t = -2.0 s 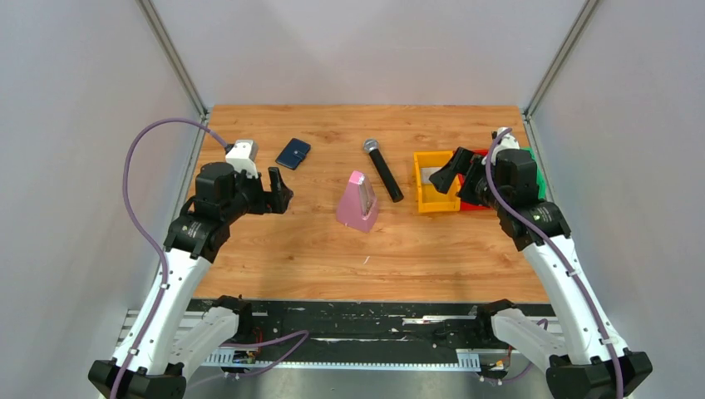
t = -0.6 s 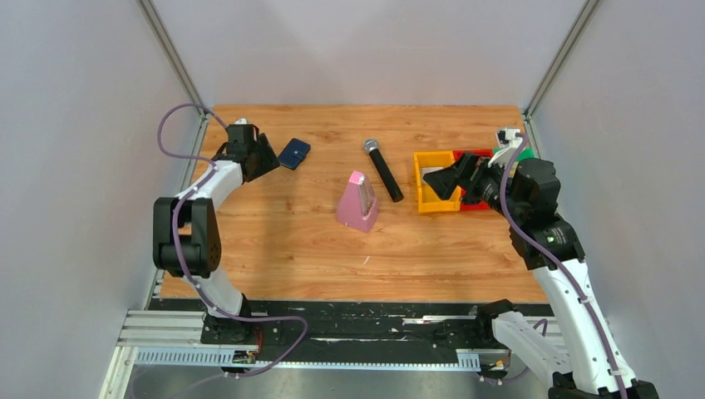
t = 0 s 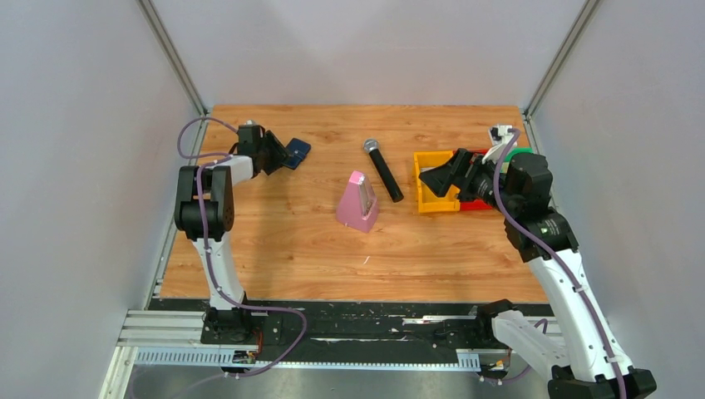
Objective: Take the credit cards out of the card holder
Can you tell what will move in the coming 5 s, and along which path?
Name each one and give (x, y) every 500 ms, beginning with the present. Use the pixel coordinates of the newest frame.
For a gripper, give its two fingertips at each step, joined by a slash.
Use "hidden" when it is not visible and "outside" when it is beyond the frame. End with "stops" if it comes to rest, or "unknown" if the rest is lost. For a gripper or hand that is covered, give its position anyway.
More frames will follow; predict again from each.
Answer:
dark blue card holder: (293, 153) (298, 152) (294, 164) (289, 201) (298, 234) (317, 251) (325, 257) (324, 256) (323, 258) (324, 259) (329, 261)
robot's left gripper: (281, 164)/(290, 155) (284, 157)/(284, 157) (281, 168)/(281, 168) (275, 202)/(275, 202) (288, 233)/(288, 233) (305, 251)/(305, 251) (305, 264)/(312, 259) (320, 269)/(326, 265) (309, 250)/(317, 247) (311, 259)/(317, 257) (315, 261)/(321, 259)
robot's right gripper: (421, 174)/(447, 176) (421, 177)/(446, 180) (421, 184)/(445, 188) (420, 190)/(443, 194) (415, 207)/(435, 209) (373, 250)/(386, 249) (354, 252)/(368, 252) (349, 239)/(361, 241) (341, 247)/(351, 249) (327, 255)/(337, 256) (327, 255)/(338, 255)

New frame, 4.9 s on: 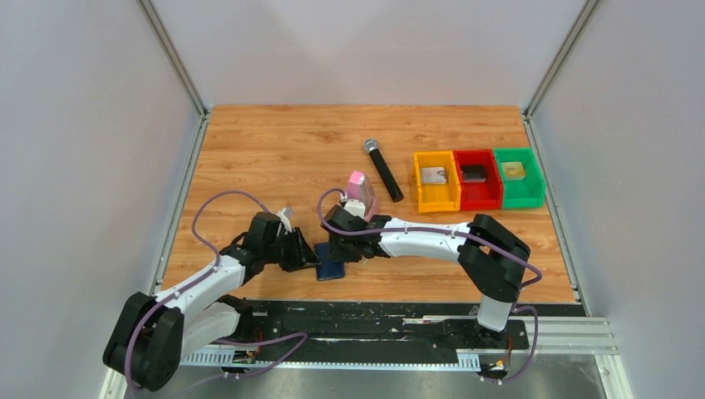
robot's right gripper: (329, 256)/(339, 257) (325, 253)/(336, 252) (329, 256)/(340, 254) (333, 255)/(337, 254) (338, 256)/(339, 256) (335, 257)/(339, 256) (329, 257)/(340, 255) (334, 258)/(342, 257) (339, 257)/(340, 257) (343, 259)/(345, 259) (354, 257)/(362, 257)

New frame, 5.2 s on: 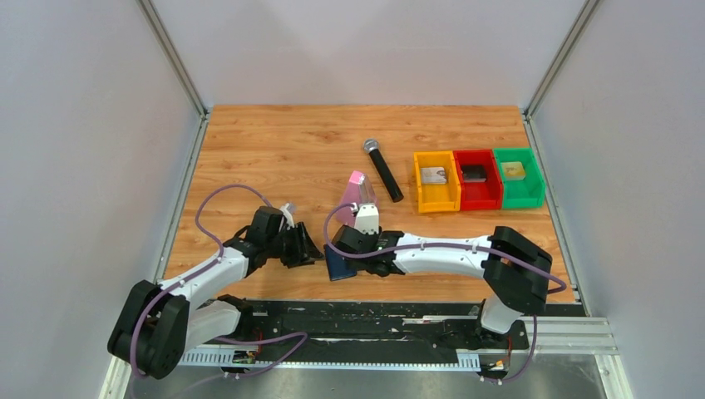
robot's right gripper: (351, 257)/(368, 256) (344, 254)/(364, 252) (352, 254)/(357, 254) (353, 250)/(355, 250) (350, 251)/(352, 251) (347, 249)/(349, 249) (365, 261)/(367, 261) (372, 262)/(379, 262) (355, 255)/(364, 255) (330, 259)/(348, 258) (336, 263)/(347, 262)

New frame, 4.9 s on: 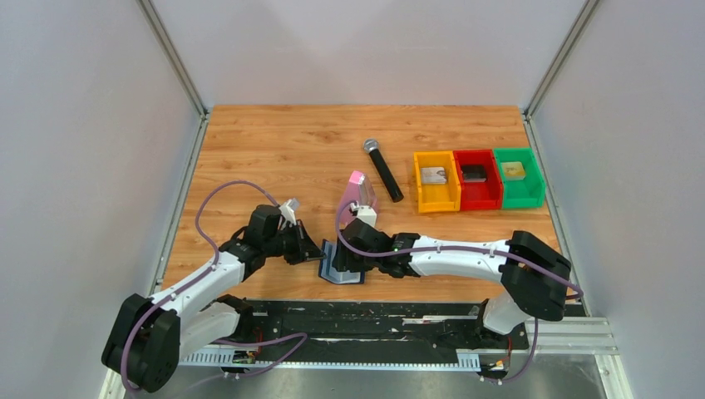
robot's left gripper: (325, 255)/(325, 255) (325, 256)/(325, 256) (325, 257)/(325, 257) (325, 257)/(325, 257) (324, 257)/(324, 257) (317, 260)/(324, 257) (324, 245)/(329, 242) (331, 261)/(336, 259) (334, 261)/(340, 258) (342, 264)/(346, 262) (340, 261)/(340, 261)
robot's right gripper: (334, 263)/(347, 262) (335, 260)/(353, 260) (330, 262)/(346, 262) (343, 264)/(356, 265) (351, 262)/(366, 262) (348, 264)/(356, 264) (349, 265)/(356, 265) (355, 268)/(361, 268) stops

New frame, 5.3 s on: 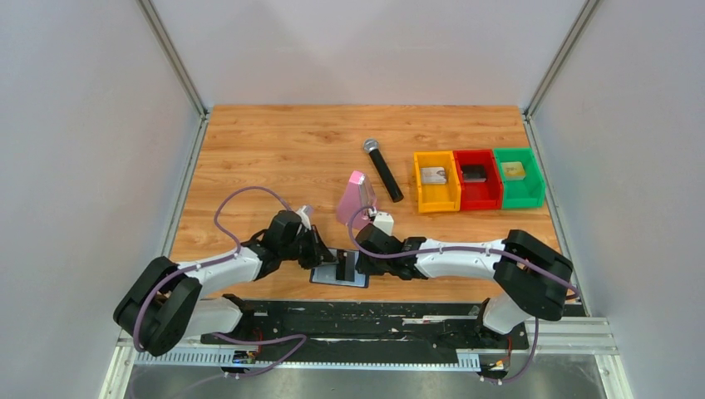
black credit card: (346, 266) (341, 266) (338, 266) (333, 265) (329, 265) (330, 265) (332, 265) (333, 264) (334, 264) (344, 262) (345, 267)
robot's left gripper: (337, 260)/(337, 260) (333, 261)/(333, 261) (330, 261)/(330, 261) (328, 254)/(328, 254) (325, 255)/(325, 255) (318, 256)/(319, 256) (322, 261)/(323, 261) (324, 262)/(324, 262) (325, 263)/(325, 263) (324, 250)/(333, 248) (334, 246)/(343, 247)
robot's right gripper: (357, 266)/(362, 266) (360, 258)/(366, 258) (362, 254)/(369, 253) (352, 254)/(366, 252) (347, 256)/(360, 256) (338, 260)/(349, 260) (335, 263)/(344, 264) (339, 262)/(343, 263) (339, 260)/(340, 260) (352, 254)/(352, 254) (352, 263)/(353, 263)

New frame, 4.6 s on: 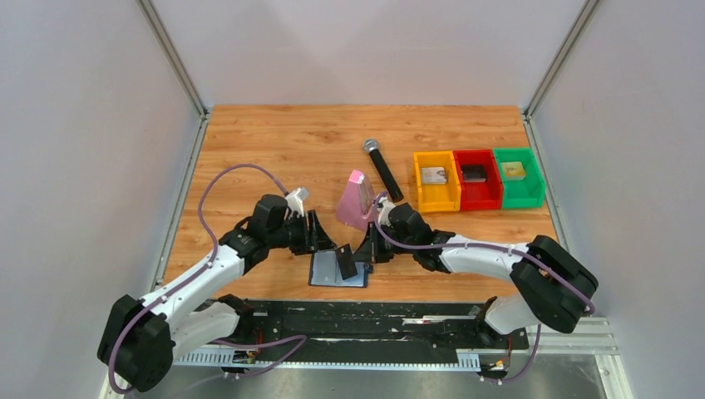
black credit card: (346, 261) (345, 269) (346, 274) (346, 273) (348, 263) (344, 248) (341, 234) (346, 224) (393, 196) (456, 163) (489, 159)
robot's left gripper: (327, 248)/(336, 246) (335, 247)/(344, 249) (341, 253)/(347, 254) (347, 255)/(347, 255) (350, 237)/(350, 237) (332, 217)/(332, 217) (327, 215)/(327, 215) (323, 216)/(325, 214) (313, 221)/(328, 215) (309, 228)/(330, 229) (307, 231)/(329, 234)
robot's right gripper: (352, 258)/(352, 258) (352, 265)/(353, 264) (353, 269)/(353, 268) (353, 268)/(354, 267) (357, 245)/(369, 242) (361, 239)/(369, 240) (352, 236)/(356, 237) (354, 237)/(354, 237) (400, 209)/(401, 209) (462, 170)/(463, 171) (493, 162)/(494, 163)

